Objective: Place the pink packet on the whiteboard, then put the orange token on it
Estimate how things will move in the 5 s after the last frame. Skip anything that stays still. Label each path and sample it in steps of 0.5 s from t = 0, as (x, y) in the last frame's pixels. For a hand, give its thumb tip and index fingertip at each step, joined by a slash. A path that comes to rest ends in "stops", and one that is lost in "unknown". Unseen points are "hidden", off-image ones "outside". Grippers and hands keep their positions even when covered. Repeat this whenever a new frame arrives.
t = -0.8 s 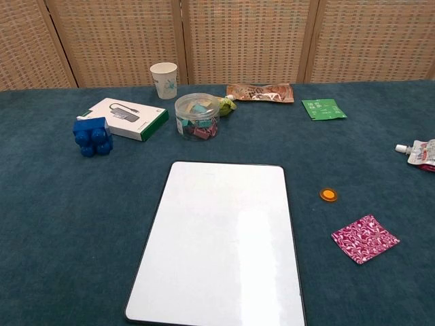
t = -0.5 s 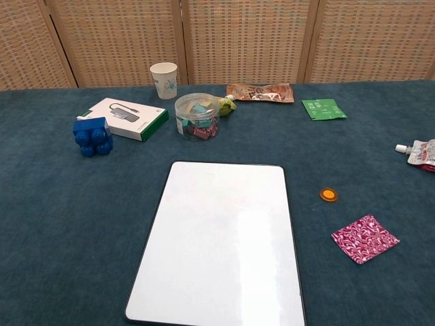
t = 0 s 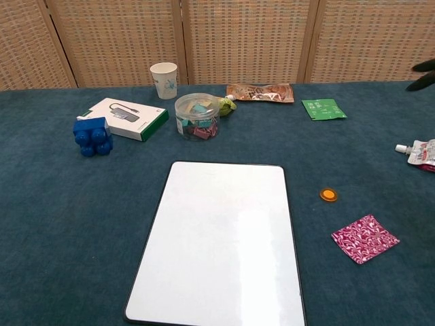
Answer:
pink patterned packet: (365, 239) (365, 239) (365, 239) (365, 239) (364, 239) (361, 240) (327, 226) (267, 215) (224, 222) (213, 227) (213, 227)
robot hand: (434, 160)/(408, 89) (406, 228)/(356, 176) (395, 245)/(346, 202) (387, 257)/(341, 217) (380, 255)/(343, 223) (370, 251)/(352, 228) (335, 235)/(327, 215) (274, 227)/(265, 205) (249, 220)/(215, 167) (285, 190)/(258, 151) (320, 189)/(305, 168)

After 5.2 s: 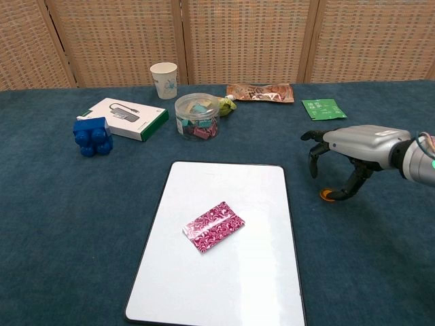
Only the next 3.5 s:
round orange token: (328, 195) (328, 195) (327, 195) (324, 197) (273, 186) (218, 219) (202, 226) (202, 229)
robot hand: (329, 196)/(314, 177) (333, 202)/(321, 185) (330, 205)/(321, 189) (326, 205)/(319, 192) (275, 197)/(268, 180) (222, 231)/(214, 211) (208, 236)/(198, 216) (212, 236)/(195, 215)

